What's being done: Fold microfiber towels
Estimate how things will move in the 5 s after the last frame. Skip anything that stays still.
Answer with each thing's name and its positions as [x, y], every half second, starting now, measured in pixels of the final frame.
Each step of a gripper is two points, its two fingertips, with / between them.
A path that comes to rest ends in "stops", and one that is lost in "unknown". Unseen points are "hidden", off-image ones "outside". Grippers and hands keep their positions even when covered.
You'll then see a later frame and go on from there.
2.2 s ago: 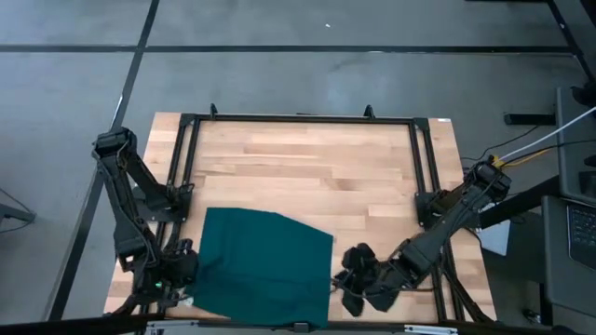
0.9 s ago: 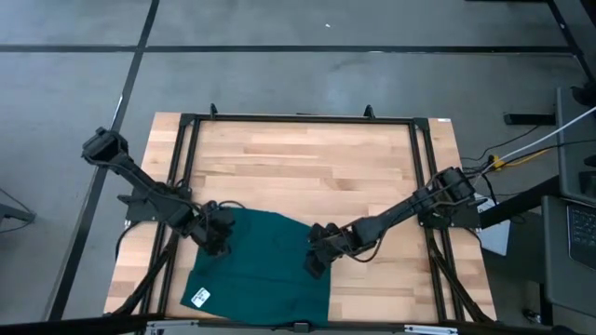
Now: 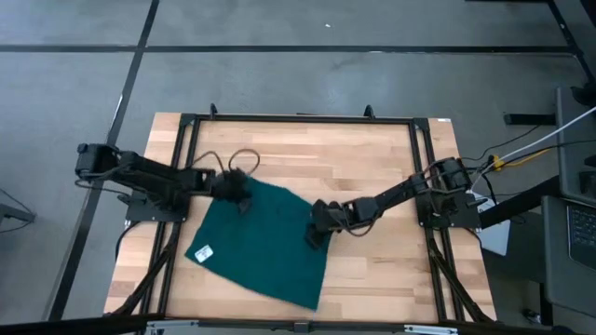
teal microfiber towel: [265, 239] [309, 197] [315, 195] [315, 195] [315, 195] [315, 195] [315, 195] [315, 196] [314, 199] [312, 205] [311, 212]
robot's left gripper: [252, 196]/[252, 196] [279, 169]/[279, 169] [277, 192]/[277, 192] [278, 198]/[278, 198] [283, 199]/[283, 199] [295, 209]/[295, 209] [295, 209]/[295, 209] [296, 210]/[296, 210] [293, 210]/[293, 210] [295, 211]/[295, 211] [295, 216]/[295, 216]
robot's right gripper: [313, 226]/[314, 224] [350, 182]/[352, 181] [353, 212]/[354, 210] [352, 210]/[356, 206] [358, 175]/[363, 173] [364, 169]/[369, 167] [365, 169]/[371, 164] [360, 171]/[366, 166] [342, 184]/[343, 182] [333, 225]/[335, 220] [331, 221]/[333, 216]

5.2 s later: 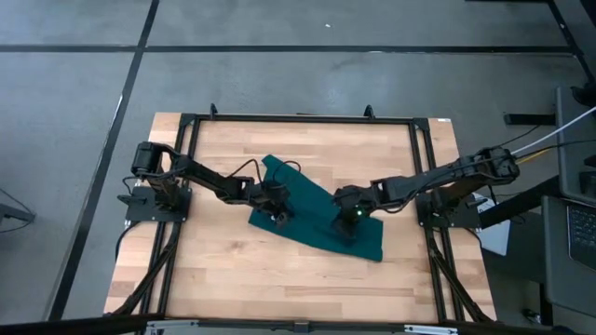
robot's left gripper: [295, 216]/[295, 216] [292, 229]/[292, 229] [293, 222]/[293, 222] [292, 230]/[292, 230] [292, 230]/[292, 230] stops
robot's right gripper: [331, 226]/[332, 224] [335, 235]/[337, 232] [326, 241]/[328, 239] [350, 224]/[352, 222] [364, 232]/[366, 231] [358, 240]/[359, 239] [361, 275]/[362, 273] [341, 258]/[344, 257] [340, 255]/[346, 251] [339, 246]/[342, 245] [341, 234]/[341, 234]

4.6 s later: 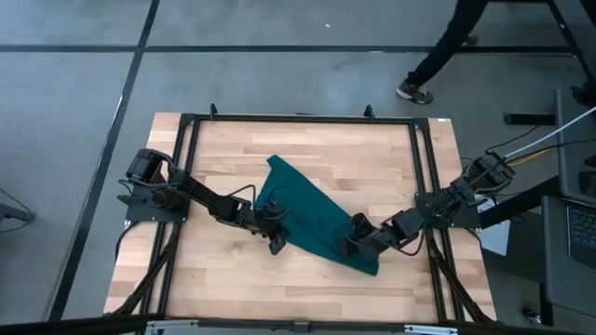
teal microfiber towel: [311, 220] [318, 215] [324, 209] [325, 203] [326, 196] stops
robot's left gripper: [291, 235]/[291, 235] [290, 232]/[290, 232] [286, 220]/[286, 220] [291, 217]/[291, 217] [288, 213]/[288, 213] [264, 206]/[264, 207] [260, 203]/[260, 206] [265, 195]/[265, 198] [268, 195]/[268, 198] [268, 196]/[268, 199] [276, 198]/[276, 201]
robot's right gripper: [338, 246]/[342, 245] [343, 225]/[343, 225] [371, 170]/[371, 170] [376, 147]/[378, 146] [366, 164]/[372, 161] [365, 192]/[367, 188] [363, 195]/[367, 189] [368, 196]/[371, 192] stops

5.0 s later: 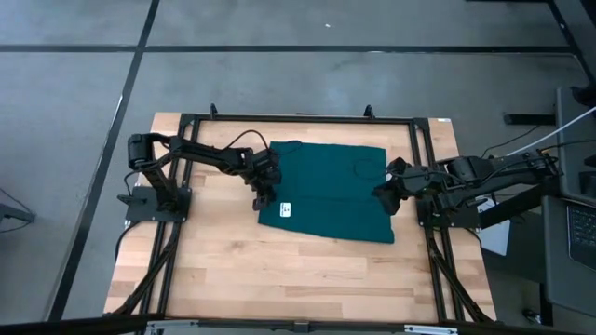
robot's left gripper: [276, 198]/[276, 201] [269, 199]/[269, 202] [266, 207]/[265, 209] [265, 206]/[265, 209] [265, 208]/[265, 211] [265, 208]/[265, 211] [265, 208]/[265, 211] [266, 212]/[266, 212] [267, 224]/[267, 224] [265, 216]/[265, 221] [265, 214]/[264, 221]

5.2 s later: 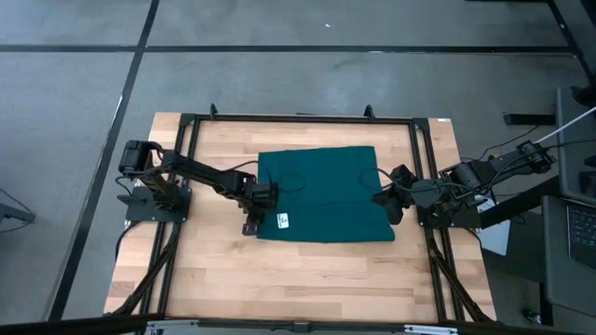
teal microfiber towel: [321, 196] [321, 196] [321, 196] [321, 196] [321, 196] [322, 196] [323, 197] [318, 199] [309, 205] stops
robot's right gripper: [372, 200]/[373, 198] [372, 200]/[373, 198] [372, 200]/[373, 198] [372, 200]/[373, 198] [372, 200]/[373, 198] [372, 201]/[373, 199] [373, 204]/[374, 202] [371, 202]/[372, 201] [364, 205]/[365, 203] [361, 210]/[362, 208] [346, 230]/[348, 226]

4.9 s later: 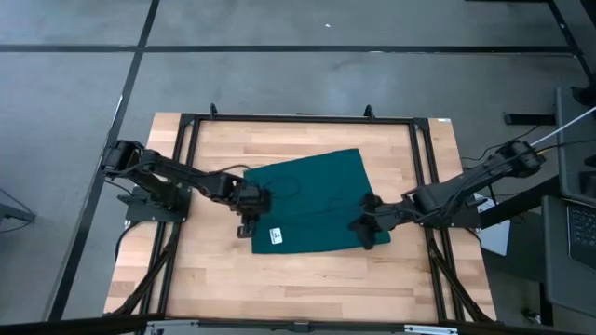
teal microfiber towel: [312, 204] [312, 204] [312, 204] [312, 204] [312, 204] [311, 205] [309, 208] [307, 211] stops
robot's left gripper: [260, 217]/[259, 221] [260, 221]/[260, 225] [258, 226]/[258, 229] [260, 224]/[260, 227] [260, 224]/[260, 228] [260, 228]/[259, 231] [259, 238]/[259, 238] [256, 265]/[256, 265] [252, 281]/[251, 283] [262, 286]/[262, 289] [263, 277]/[263, 278]
robot's right gripper: [348, 229]/[349, 226] [345, 229]/[348, 224] [345, 229]/[347, 225] [345, 229]/[347, 225] [345, 229]/[347, 225] [345, 229]/[346, 226] [345, 230]/[347, 227] [345, 229]/[346, 226] [344, 221]/[346, 219] [352, 225]/[355, 222] [366, 246]/[369, 244]

